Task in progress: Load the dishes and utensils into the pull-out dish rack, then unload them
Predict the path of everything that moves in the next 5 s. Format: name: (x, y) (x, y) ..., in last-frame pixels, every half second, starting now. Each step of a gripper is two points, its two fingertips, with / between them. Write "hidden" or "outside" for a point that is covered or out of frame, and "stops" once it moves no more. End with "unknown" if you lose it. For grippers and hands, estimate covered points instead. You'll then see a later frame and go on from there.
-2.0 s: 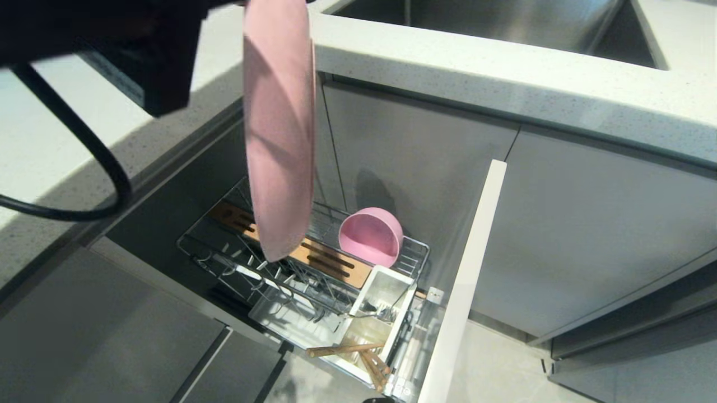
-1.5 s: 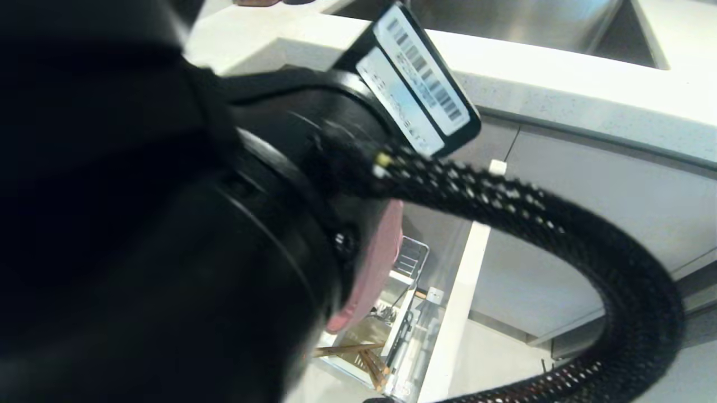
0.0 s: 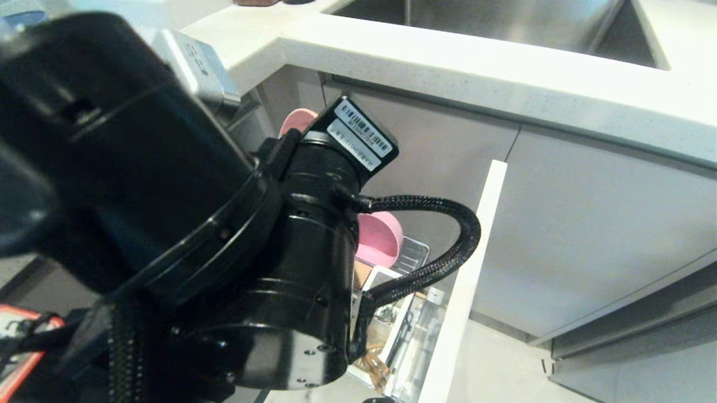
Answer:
pink plate: (316, 201) (302, 216) (288, 231) (279, 217) (274, 208) (285, 214) (306, 222) (317, 233) (324, 241) (309, 223) (297, 206)
black robot gripper: (322, 165)/(313, 167) (309, 185)/(300, 188) (297, 206)/(288, 208) (287, 190)/(278, 193) (282, 179)/(273, 181) (293, 187)/(284, 190) (315, 199)/(307, 202) (327, 212)/(318, 214) (333, 221)/(324, 223) (317, 196)/(308, 198) (304, 171)/(295, 174)

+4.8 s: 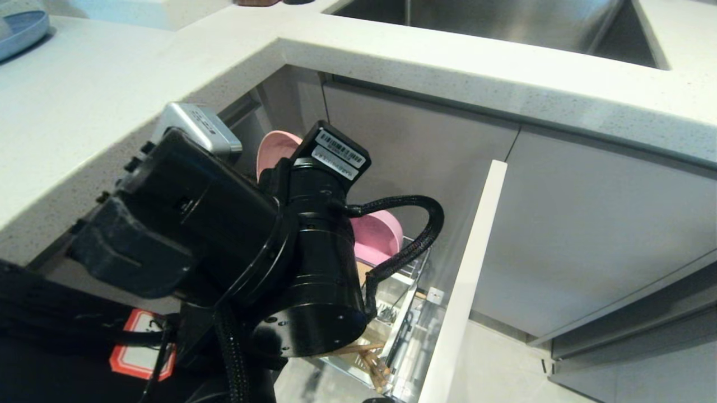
pink plate: (305, 206) (286, 207) (288, 235) (288, 255) (290, 265) (295, 253) (302, 246) (303, 248) (303, 250) (298, 253) (295, 258)
black robot gripper: (311, 174)/(303, 176) (293, 168)/(284, 170) (294, 201)/(285, 203) (295, 225)/(286, 227) (296, 237)/(287, 239) (300, 224)/(291, 228) (301, 216)/(294, 221) (301, 219)/(294, 224) (301, 223)/(294, 229) (300, 232)/(293, 238) (299, 221)/(286, 245)

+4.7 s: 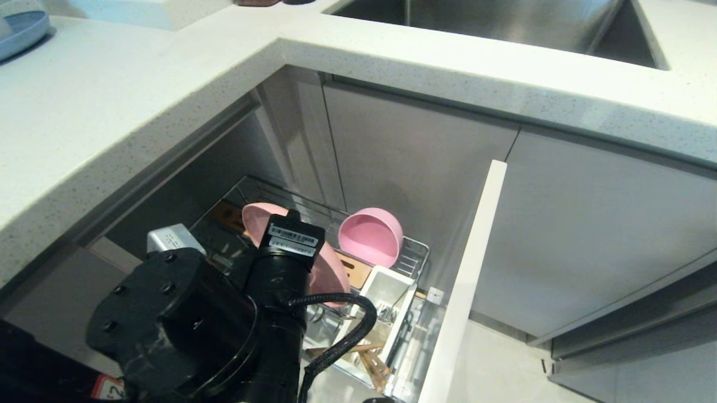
pink plate: (296, 254) (294, 260) (293, 267) (290, 263) (289, 258) (289, 262) stops
black robot gripper: (299, 233)/(292, 238) (299, 215)/(283, 248) (298, 197)/(273, 258) (308, 180)/(265, 248) (312, 165)/(255, 235) (307, 182)/(250, 247) (300, 204)/(245, 264) (309, 204)/(240, 266) (344, 195)/(271, 236) (341, 111)/(251, 120) (294, 22)/(178, 23)

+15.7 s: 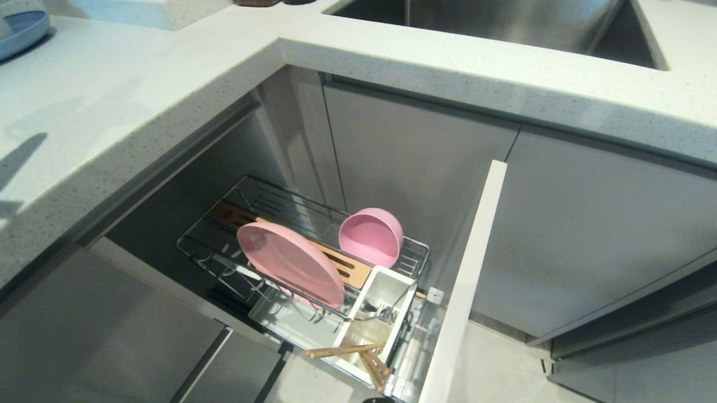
black robot gripper: outside outside outside (205, 54)/(206, 45) (244, 127)/(240, 120) (263, 184)/(258, 179) (270, 209)/(264, 206) (274, 227)/(267, 225) (277, 245)/(270, 245) (286, 251)/(279, 252) (295, 255)/(289, 257)

